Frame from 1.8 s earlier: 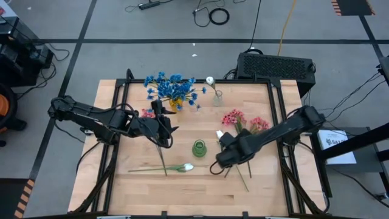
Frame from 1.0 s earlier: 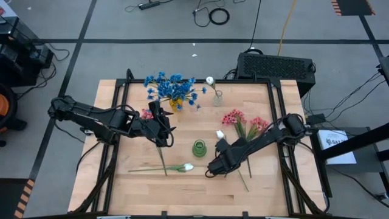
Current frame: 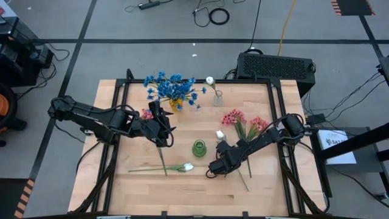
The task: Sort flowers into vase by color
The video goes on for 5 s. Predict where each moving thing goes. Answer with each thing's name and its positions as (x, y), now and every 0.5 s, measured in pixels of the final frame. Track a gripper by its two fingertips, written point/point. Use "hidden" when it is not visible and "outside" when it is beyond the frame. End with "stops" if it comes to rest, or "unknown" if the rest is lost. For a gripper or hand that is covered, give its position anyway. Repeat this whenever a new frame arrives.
white tulip: (232, 159) (232, 156) (241, 134) (250, 96) (236, 71) (233, 60) (234, 66) (232, 67) (232, 67) (229, 70) (225, 73)
robot's right gripper: (229, 154)/(231, 152) (229, 151)/(230, 151) (230, 130)/(230, 130) (246, 89)/(246, 89) (230, 64)/(230, 64) (230, 62)/(230, 62) (232, 65)/(233, 65) (228, 66)/(228, 65) (231, 63)/(232, 63) (228, 67)/(228, 67) (223, 71)/(225, 70)

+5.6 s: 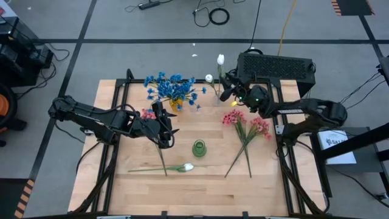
white tulip: (163, 168) (163, 168) (163, 168) (163, 168) (163, 168) (163, 168) (163, 169) (164, 170) (166, 170) (168, 170) (178, 160)
robot's left gripper: (177, 116)/(178, 129) (176, 126)/(176, 140) (175, 160)/(172, 174) (168, 168)/(167, 180) (169, 162)/(170, 174) (168, 163)/(169, 173) (168, 166)/(168, 172) (168, 168)/(168, 170) (165, 167)/(165, 168) (173, 167)/(173, 168) (192, 156)/(192, 157)
robot's right gripper: (220, 76)/(225, 73) (224, 98)/(229, 92) (221, 130)/(222, 121) (221, 132)/(222, 124) (219, 136)/(219, 127) (219, 137)/(219, 128) stops

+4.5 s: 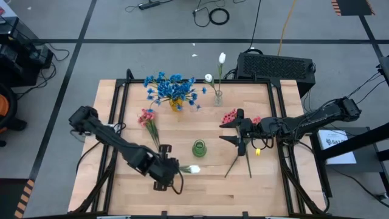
white tulip: (168, 170) (178, 160) (188, 151) (196, 149) (197, 149) (198, 148) (201, 146) (210, 131) (218, 102) (225, 87) (229, 83)
robot's left gripper: (173, 167)/(173, 168) (192, 156)/(192, 157) (204, 145)/(204, 147) (206, 146)/(207, 147) (208, 144)/(208, 146) (208, 144)/(208, 145) (204, 144)/(206, 152) (184, 132)/(187, 144) (183, 131)/(185, 142) (182, 130)/(183, 142) (172, 127)/(173, 139)
robot's right gripper: (219, 136)/(219, 127) (218, 139)/(217, 129) (208, 146)/(207, 135) (201, 150)/(201, 138) (201, 148)/(201, 140) (201, 145)/(201, 145) (201, 145)/(201, 145) (206, 132)/(206, 132) (218, 96)/(218, 96) (220, 87)/(220, 87) (227, 84)/(227, 84)

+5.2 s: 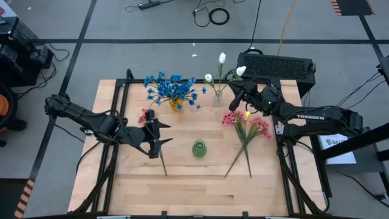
white tulip: (230, 82) (227, 82) (225, 83) (224, 84) (222, 87) (223, 92) stops
robot's right gripper: (227, 82)/(227, 82) (226, 81)/(226, 81) (223, 83)/(223, 83) (223, 85)/(223, 85) (220, 88)/(220, 88) (218, 90)/(221, 87) (221, 92)/(226, 86) (226, 97)/(232, 89) (224, 106)/(228, 102) (222, 105)/(223, 105) (222, 105)/(222, 105)

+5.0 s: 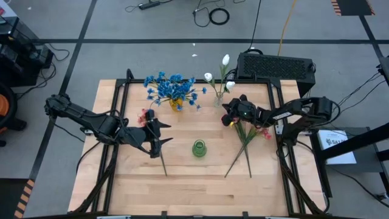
pink flower bunch: (154, 137) (154, 137) (154, 137) (154, 137) (154, 137) (155, 137) (159, 138) (163, 139) (171, 149) (176, 142) (207, 142)
robot's left gripper: (171, 126)/(173, 138) (167, 143)/(169, 153) (162, 154)/(168, 160) (150, 149)/(159, 152) (152, 148)/(161, 148) (153, 146)/(162, 146) (157, 146)/(158, 146) (157, 149)/(157, 149) (163, 162)/(163, 162) (166, 161)/(166, 161) (191, 155)/(191, 155)
robot's right gripper: (222, 105)/(222, 105) (223, 121)/(223, 121) (223, 122)/(223, 122) (222, 129)/(222, 129) (222, 132)/(222, 132) (222, 132)/(222, 132) (222, 133)/(222, 132) (222, 133)/(222, 132) (222, 133)/(222, 133) (219, 135)/(219, 134) (219, 152)/(217, 145)

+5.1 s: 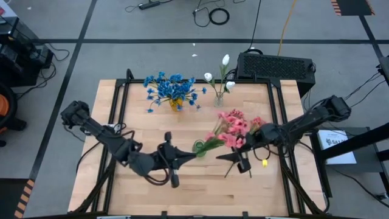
pink flower bunch: (215, 142) (222, 150) (223, 151) (224, 152) (226, 152) (226, 151) (229, 144) (242, 120) (236, 111) (227, 112) (218, 114)
robot's left gripper: (195, 156)/(195, 156) (203, 160)/(203, 160) (203, 160)/(203, 160) (203, 159)/(203, 159) (203, 159)/(203, 159) (204, 158)/(204, 158) (202, 157)/(203, 165) (175, 147)/(178, 161) (172, 148)/(175, 161) stops
robot's right gripper: (216, 156)/(213, 147) (208, 161)/(204, 148) (208, 159)/(206, 154) (209, 161)/(208, 157) (211, 165)/(208, 158) (210, 163)/(209, 158) (209, 155)/(209, 155) (223, 119)/(223, 118) (220, 120)/(220, 120) (212, 125)/(212, 125) (205, 124)/(205, 123)

